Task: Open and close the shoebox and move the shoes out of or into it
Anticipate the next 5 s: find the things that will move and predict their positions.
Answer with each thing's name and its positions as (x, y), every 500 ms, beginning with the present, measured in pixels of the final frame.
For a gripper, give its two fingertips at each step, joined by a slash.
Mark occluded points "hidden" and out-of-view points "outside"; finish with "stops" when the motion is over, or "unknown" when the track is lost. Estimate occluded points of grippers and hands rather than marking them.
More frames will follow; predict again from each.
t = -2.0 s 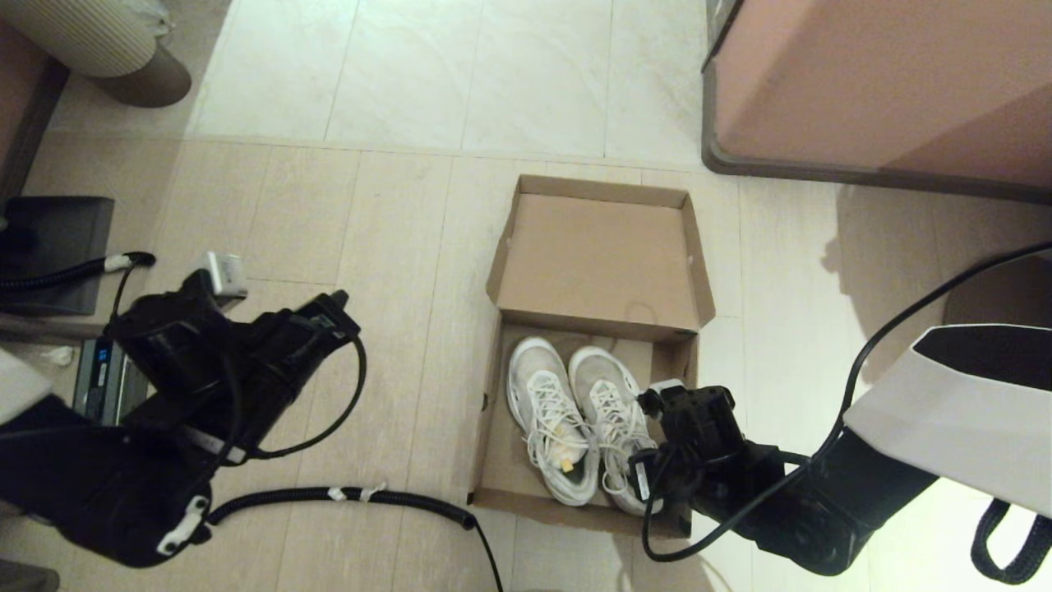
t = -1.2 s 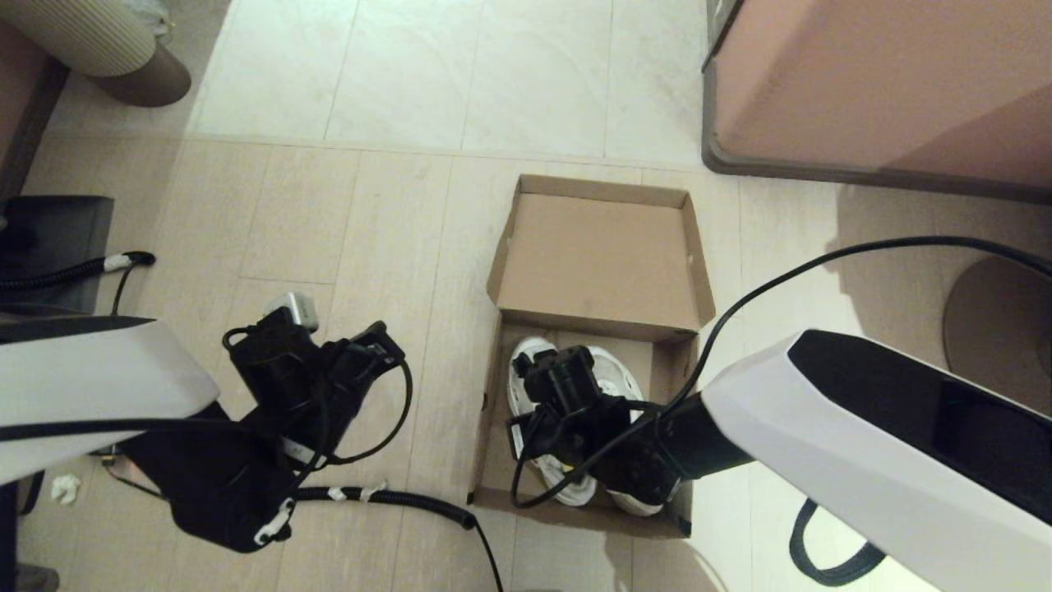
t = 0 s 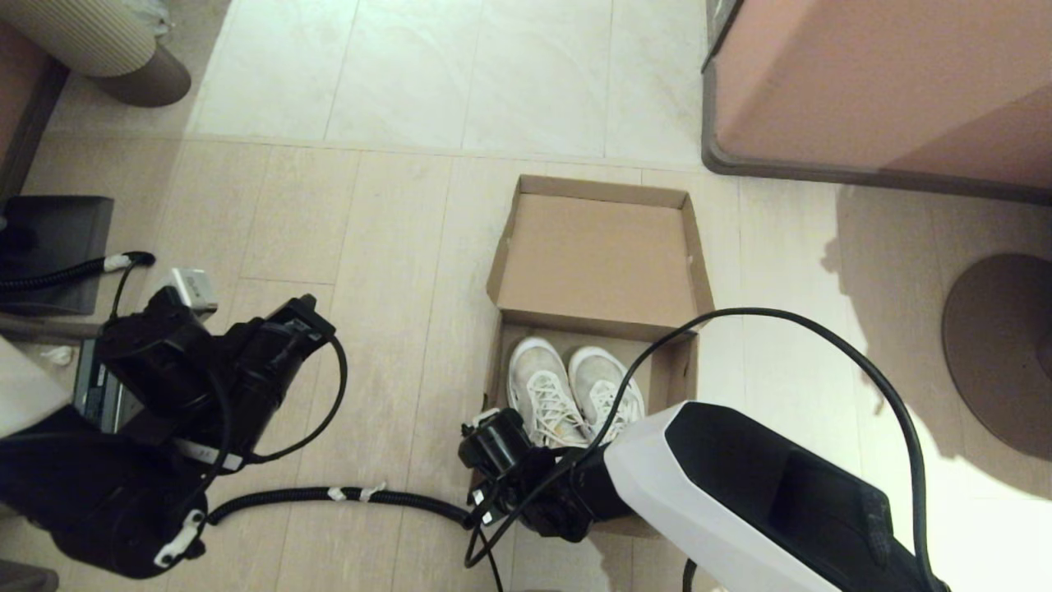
robot's left gripper: (312, 305)/(314, 304) (306, 300)/(308, 299) (299, 292)/(301, 291) (295, 292)/(297, 290) (320, 278)/(321, 277) (369, 238)/(370, 237) (393, 213)/(395, 212) (437, 222)/(438, 221) (504, 252)/(505, 251) (550, 293)/(551, 293) (572, 310)/(574, 309)
robot's right gripper: (496, 479)/(498, 478) (496, 477)/(498, 476) (494, 503)/(496, 502) (498, 520)/(500, 519) (500, 475)/(502, 474) (603, 345)/(606, 344) (733, 269)/(735, 269) (722, 263)/(724, 264) (704, 269)/(705, 270) (686, 282)/(686, 283) (677, 282)/(677, 284)

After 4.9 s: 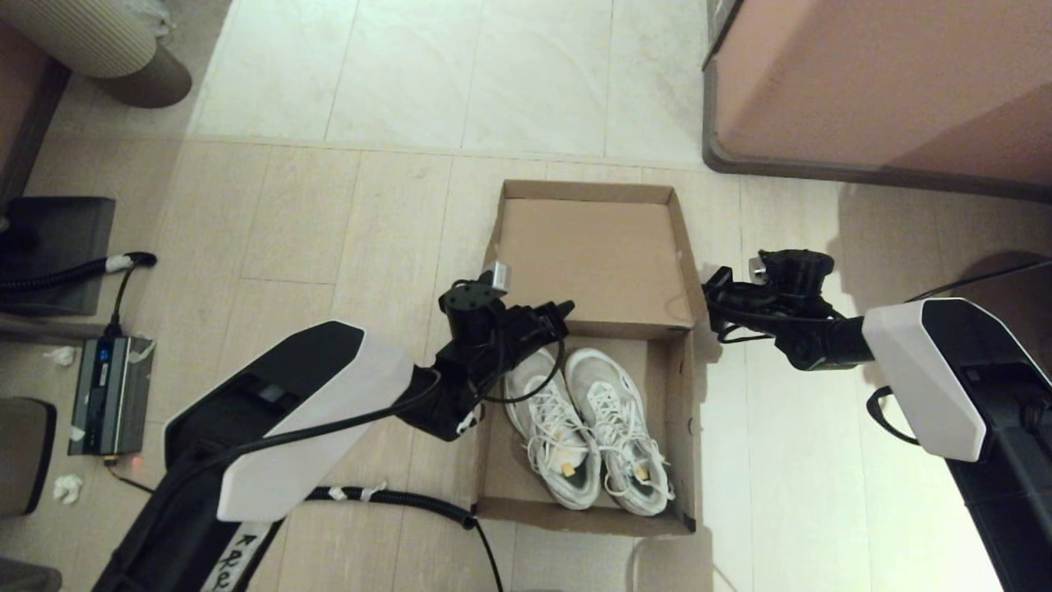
robot's left gripper: (571, 309)/(572, 309) (592, 328)/(593, 327) (612, 364)/(613, 364) (633, 386)/(635, 386) (656, 402)/(658, 402) (685, 432)/(687, 432) (669, 443)/(671, 443) (630, 377)/(632, 377) (514, 265)/(516, 265) (429, 256)/(430, 255) (438, 300)/(439, 300)
robot's right gripper: (677, 283)/(678, 284) (676, 279)/(676, 280) (676, 273)/(675, 274) (673, 276)/(673, 278) (675, 277)/(674, 279) (681, 289)/(681, 290) (691, 285)/(691, 286) (690, 282)/(691, 283) (677, 286)/(678, 287) (661, 289)/(662, 290) (652, 295)/(652, 296)

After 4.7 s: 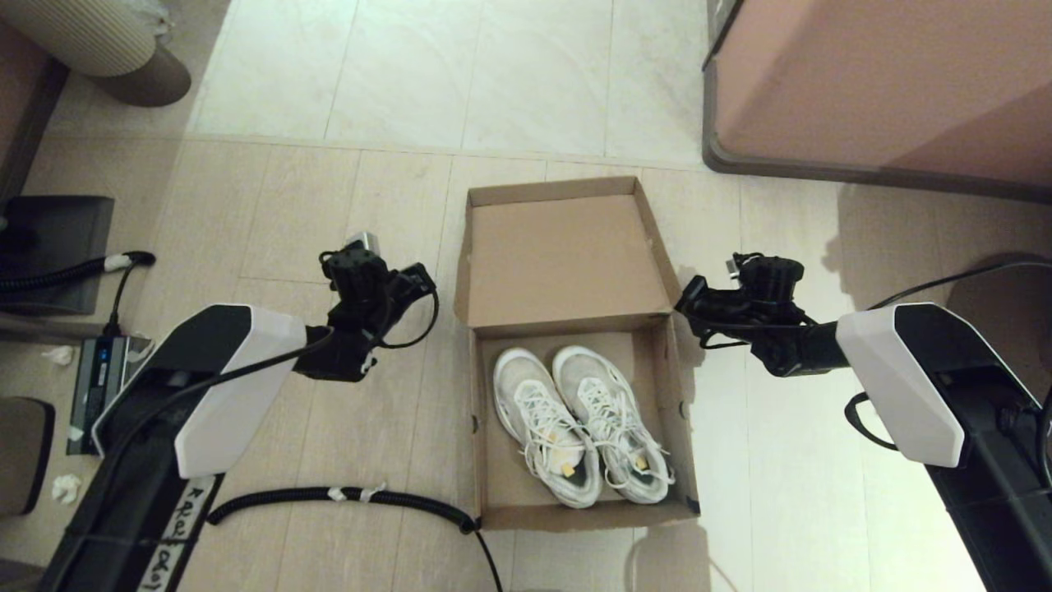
brown cardboard shoebox: (574, 352) (572, 356) (571, 365) (574, 380) (577, 381) (582, 381) (596, 359) (608, 342) (614, 337) (619, 336) (624, 340)
robot's left gripper: (426, 271)/(427, 270) (448, 309)/(449, 309) (461, 318)/(462, 317) (473, 317)/(474, 317) (472, 332)/(473, 332) (476, 337)/(478, 337) (486, 338)/(488, 337) stops
robot's right gripper: (657, 291)/(657, 292) (652, 300)/(652, 301) (651, 335)/(652, 336) (670, 341)/(671, 342) (686, 306)/(687, 307) (672, 304)/(672, 305) (674, 285)/(674, 286) (701, 254)/(700, 255) (710, 248)/(709, 250) (714, 239)/(713, 241) (723, 220)/(722, 223)

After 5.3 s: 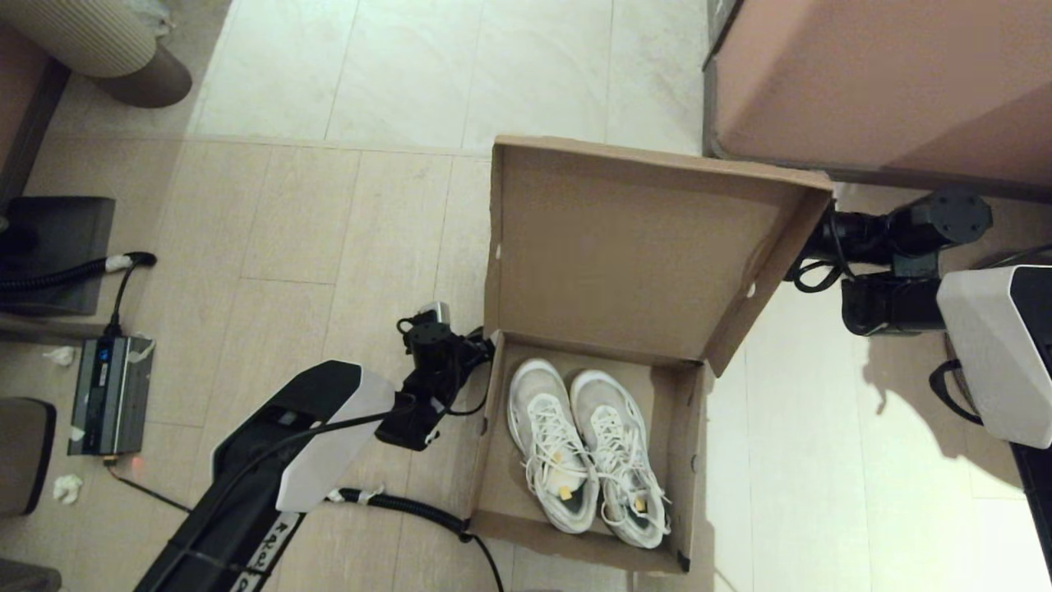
brown cardboard shoebox: (626, 342) (625, 349) (614, 363) (609, 390) (600, 425) (585, 449) stops
robot's left gripper: (487, 333)/(488, 333) (474, 314)/(475, 314) (447, 276)/(448, 275) (476, 246)/(477, 245) (482, 223)/(483, 222) (478, 208)/(479, 208) (462, 187)/(464, 187) (421, 118)/(423, 117) (340, 229)/(342, 229) (391, 350)/(394, 350) (436, 386)/(438, 386)
robot's right gripper: (728, 219)/(727, 221) (735, 205)/(734, 208) (727, 201)/(726, 205) (737, 220)/(736, 224) (743, 243)/(742, 247) (732, 248)/(731, 252) (695, 212)/(693, 215) (659, 247)/(658, 249) (686, 305)/(688, 306) (684, 423)/(687, 423) (702, 452)/(704, 452)

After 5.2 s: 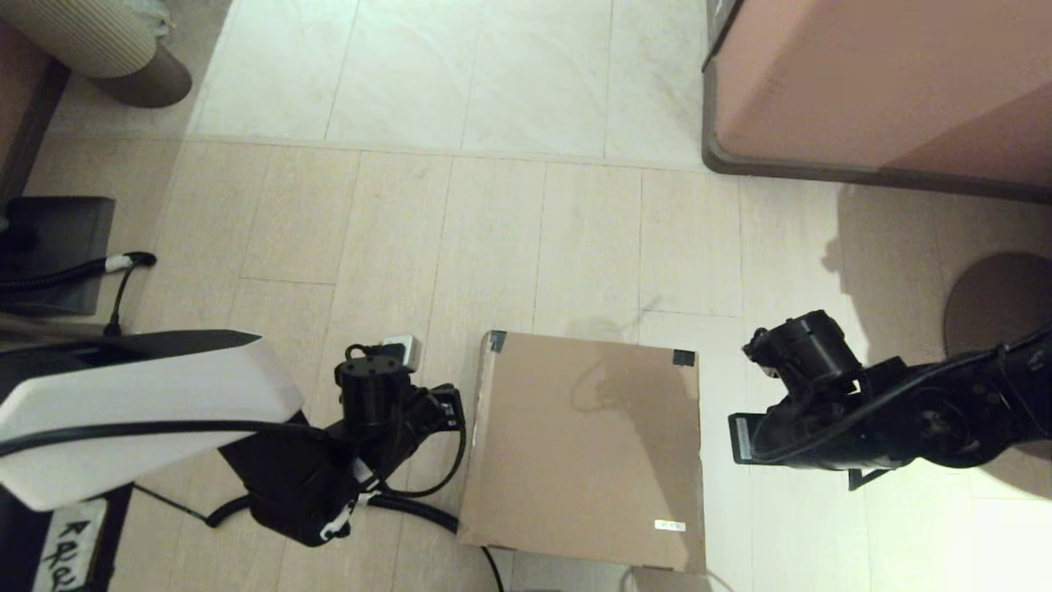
brown cardboard shoebox: (585, 449) (585, 449) (587, 449) (593, 446) (588, 424) (581, 401) stops
robot's left gripper: (448, 391)/(450, 391) (445, 387)/(447, 387) (466, 383)/(467, 383) (479, 368)/(481, 368) (482, 347)/(484, 347) (470, 327)/(471, 327) (410, 326)/(412, 325) (349, 283)/(351, 282) (155, 309)/(159, 308) (79, 583)/(83, 583) outside
robot's right gripper: (739, 441)/(741, 441) (767, 430)/(769, 430) (727, 448)/(730, 448) (706, 434)/(708, 434) (684, 398)/(686, 398) (691, 350)/(693, 350) (728, 355)/(730, 355) (766, 323)/(768, 324) (1044, 309)/(1048, 309) outside outside

